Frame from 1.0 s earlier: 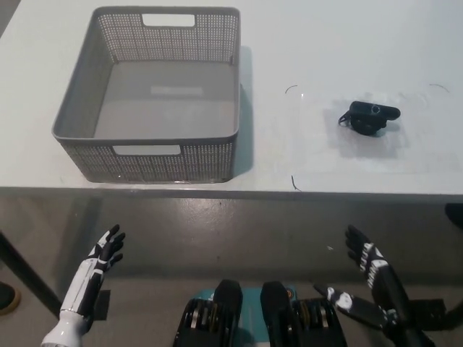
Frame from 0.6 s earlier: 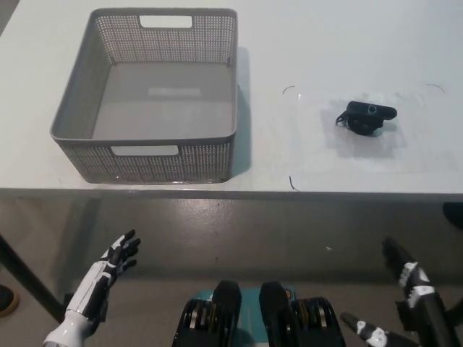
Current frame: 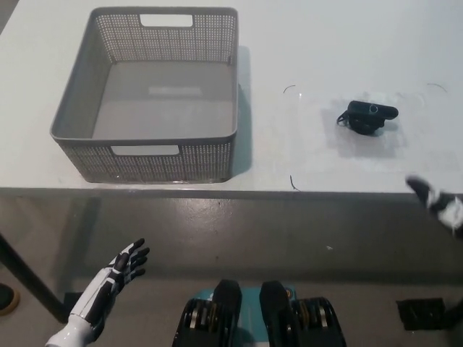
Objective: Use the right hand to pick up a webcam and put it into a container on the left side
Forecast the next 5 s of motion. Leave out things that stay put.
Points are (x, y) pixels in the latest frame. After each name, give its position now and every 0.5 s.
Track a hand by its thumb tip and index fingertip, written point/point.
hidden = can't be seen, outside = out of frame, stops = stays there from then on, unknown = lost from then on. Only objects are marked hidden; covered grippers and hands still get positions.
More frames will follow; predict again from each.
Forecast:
black webcam: (369, 118) (369, 118) (369, 118) (369, 118) (369, 118) (369, 117) (371, 115) (381, 106) (377, 51) hidden hidden
left robot hand: (125, 254)/(143, 240) (122, 275)/(140, 261) (122, 276)/(140, 262) (124, 276)/(143, 262) (128, 272)/(147, 258) (131, 267)/(150, 253) (132, 263)/(150, 248) (132, 258)/(152, 243) (133, 256)/(153, 241) stops
right robot hand: (409, 180)/(462, 123) (373, 24)/(438, 0) (341, 37)/(376, 0) (347, 79)/(375, 29) (343, 104)/(369, 59) (339, 122)/(360, 81) (357, 134)/(368, 96) (367, 123)/(375, 90) (364, 68)/(375, 30) outside (141, 0)/(148, 0)

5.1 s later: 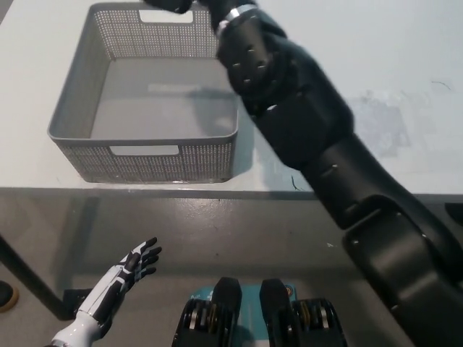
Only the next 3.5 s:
black webcam: hidden (143, 13) (163, 90) (136, 142) stops
left robot hand: (136, 254)/(155, 239) (137, 255)/(156, 240) (140, 256)/(158, 241) (142, 253)/(159, 238) (142, 253)/(159, 238) (141, 258)/(158, 244) (137, 260)/(154, 247) (125, 269)/(143, 257)
right robot hand: (141, 0)/(148, 0) (134, 28)/(130, 0) (126, 53)/(135, 1) (133, 64)/(150, 0) (176, 10)/(217, 0) (253, 87)/(301, 30) (322, 238)/(357, 167) (338, 306)/(374, 247)

